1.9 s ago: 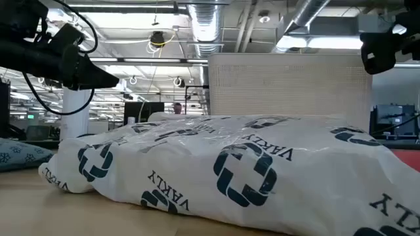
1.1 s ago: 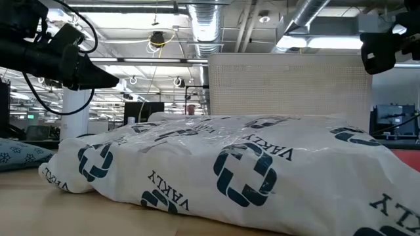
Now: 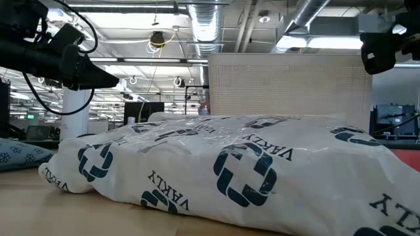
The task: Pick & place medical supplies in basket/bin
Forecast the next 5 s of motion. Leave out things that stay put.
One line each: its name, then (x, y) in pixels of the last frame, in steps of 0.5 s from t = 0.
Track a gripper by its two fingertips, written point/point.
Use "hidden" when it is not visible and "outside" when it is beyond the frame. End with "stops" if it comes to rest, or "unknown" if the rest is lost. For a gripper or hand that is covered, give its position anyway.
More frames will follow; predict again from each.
robot's left gripper: (117, 86)/(119, 83) (117, 86)/(119, 83) (117, 86)/(119, 83) (121, 63)/(123, 57) (111, 68)/(119, 66) (106, 89)/(115, 87) (102, 80)/(113, 76) (110, 80)/(119, 72) (108, 72)/(114, 62) (107, 125)/(114, 121) (103, 129)/(108, 128)
robot's right gripper: (407, 8)/(368, 31) (407, 8)/(368, 31) (407, 8)/(368, 31) (407, 8)/(368, 31) (407, 4)/(367, 29) (407, 3)/(367, 28) outside/(368, 30) outside outside outside outside

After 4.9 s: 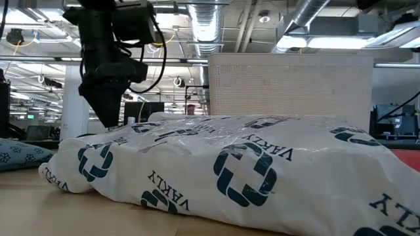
robot's left gripper: (109, 126)/(115, 125) (81, 130)/(91, 132) (77, 140)/(88, 142) (98, 142)/(111, 141) (118, 144)/(121, 143) (202, 34)/(203, 32) (235, 46)/(236, 46) (256, 101)/(257, 101) (252, 110)/(255, 110) (243, 72)/(246, 71) (189, 29)/(193, 27)

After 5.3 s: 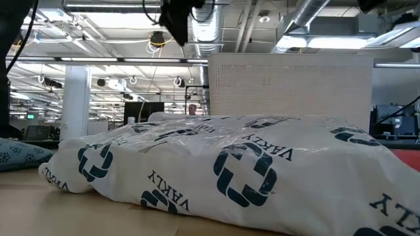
robot's left gripper: (182, 47)/(185, 44) (162, 119)/(163, 119) (168, 142)/(172, 142) (168, 150)/(169, 149) (162, 125)/(162, 125) (202, 16)/(203, 16) (253, 61)/(253, 61) (258, 99)/(260, 100) (253, 66)/(257, 67) (222, 20)/(225, 19) outside

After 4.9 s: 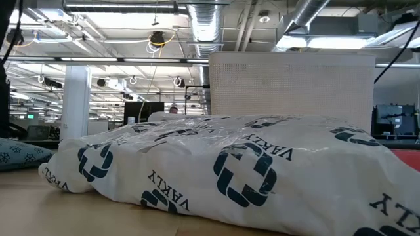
robot's left gripper: outside outside outside outside outside outside (152, 26)/(148, 25) (136, 7)/(136, 7) outside (116, 4)/(117, 3) (115, 16)/(116, 17)
robot's right gripper: outside outside (254, 5)/(251, 21) (262, 46)/(262, 57) (242, 111)/(235, 112) (245, 169)/(237, 159) (235, 150)/(234, 150) (200, 34)/(201, 34) (244, 29)/(245, 27) (284, 91)/(286, 90) (312, 118)/(315, 115)

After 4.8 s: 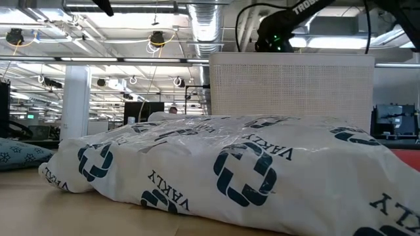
robot's right gripper: (311, 113)/(313, 112) (307, 122)/(312, 117) (301, 108)/(307, 102) (249, 52)/(258, 58) outside/(253, 8) (358, 13)/(355, 31) (417, 98)/(414, 102) (392, 138)/(387, 133) (398, 142)/(389, 138) (378, 140)/(372, 139) (382, 143)/(375, 142)

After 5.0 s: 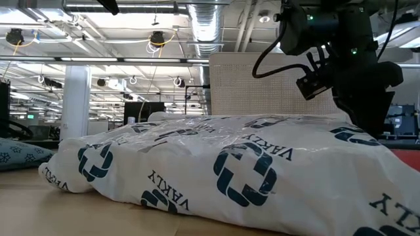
red flat pack: (404, 162) (404, 162) (387, 150) (270, 38) (261, 26) hidden hidden hidden hidden hidden hidden
robot's right gripper: (382, 143)/(375, 142) (392, 160)/(386, 155) (387, 165)/(385, 161) (244, 38)/(249, 55) (255, 19)/(261, 20) (303, 89)/(311, 86) (315, 133)/(323, 129) (313, 136)/(324, 131) (305, 93)/(315, 90) (264, 21)/(276, 30) outside

